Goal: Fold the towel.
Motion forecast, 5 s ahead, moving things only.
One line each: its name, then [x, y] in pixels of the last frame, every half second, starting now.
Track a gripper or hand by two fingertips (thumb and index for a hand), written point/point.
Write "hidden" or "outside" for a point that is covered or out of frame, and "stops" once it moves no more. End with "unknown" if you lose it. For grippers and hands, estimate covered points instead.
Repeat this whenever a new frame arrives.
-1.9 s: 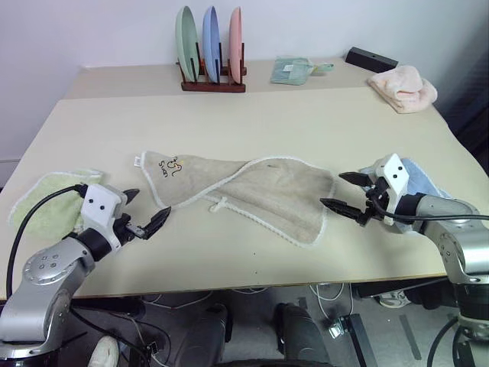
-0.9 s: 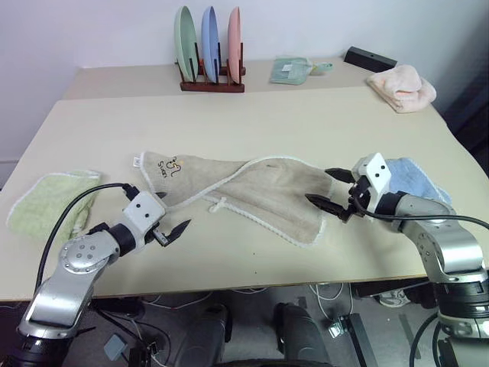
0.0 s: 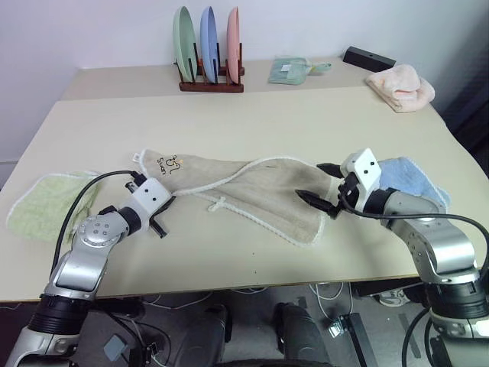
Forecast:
beige towel with white trim: [245, 190] [237, 192] [238, 186] [240, 158] [235, 177] [232, 189] [235, 190] stops
left gripper: [172, 195]/[176, 196] [154, 198]/[157, 200] [148, 188]/[151, 190] [133, 140]/[136, 144] [119, 181]/[122, 185] [124, 186]/[128, 189] [142, 176]/[146, 179] [161, 176]/[168, 185] [193, 181]/[206, 199] [224, 186]/[243, 214] [235, 190]/[256, 222]
right gripper: [316, 165]/[295, 190] [329, 158]/[309, 177] [317, 155]/[312, 158] [329, 115]/[325, 118] [337, 157]/[333, 162] [332, 173]/[327, 178] [328, 170]/[323, 175] [328, 169]/[319, 175] [321, 179]/[314, 180] [315, 190]/[310, 185] [328, 195]/[325, 191]

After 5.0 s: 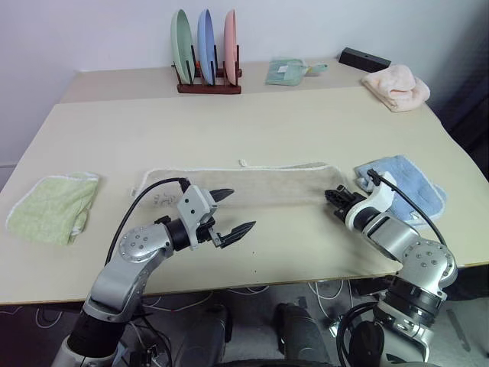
beige towel with white trim: [238, 189] [254, 184] [233, 189] [232, 190] [232, 190] [232, 190] [232, 190] [235, 190] [200, 181] [213, 184] [215, 187]
left gripper: [235, 190]/[256, 222] [235, 190]/[258, 221] [233, 193]/[257, 224] [201, 182]/[229, 204] [172, 200]/[202, 210] [173, 203]/[193, 205] [180, 201]/[187, 195] [180, 199]/[183, 194] [159, 159]/[162, 156] [219, 191]/[222, 192] [223, 193]/[231, 198]
right gripper: [328, 195]/[325, 191] [332, 165]/[329, 162] [270, 193]/[267, 195] [274, 171]/[269, 179] [260, 184]/[256, 187] [266, 171]/[257, 186] [279, 150]/[263, 179] [279, 146]/[261, 179] [279, 171]/[262, 202] [280, 177]/[263, 207] [267, 180]/[253, 202]
human hand: outside [472, 106]/[468, 113] [454, 99]/[451, 106] [446, 94]/[443, 100] [445, 93]/[442, 99] [446, 93]/[443, 100] [448, 94]/[445, 101] [452, 96]/[449, 103] [456, 98]/[452, 105] [452, 95]/[449, 102] [450, 94]/[446, 101]

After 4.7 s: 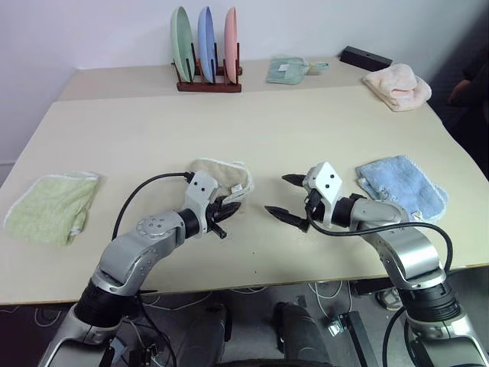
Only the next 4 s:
beige towel with white trim: [219, 186] [213, 188] [208, 190] [206, 190] [206, 190] [199, 191] [238, 161] [334, 136] [403, 178]
left gripper: [232, 196]/[241, 203] [216, 191]/[224, 195] [200, 185]/[207, 187] [184, 182]/[191, 186] [162, 183]/[171, 187] [163, 193]/[171, 198] [173, 191]/[182, 196] [199, 184]/[207, 189] [234, 182]/[240, 187]
right gripper: [281, 177]/[264, 206] [257, 181]/[246, 200] [233, 185]/[227, 193] [231, 186]/[223, 191] [249, 183]/[232, 190] [237, 188]/[222, 190] [255, 165]/[251, 163] [346, 148]/[344, 143] [413, 200]/[411, 190]
human hand: [452, 95]/[448, 102] [449, 94]/[445, 101] [446, 93]/[442, 100] [443, 93]/[439, 99] [444, 93]/[440, 99] [436, 89]/[433, 96] [440, 90]/[437, 97] stops

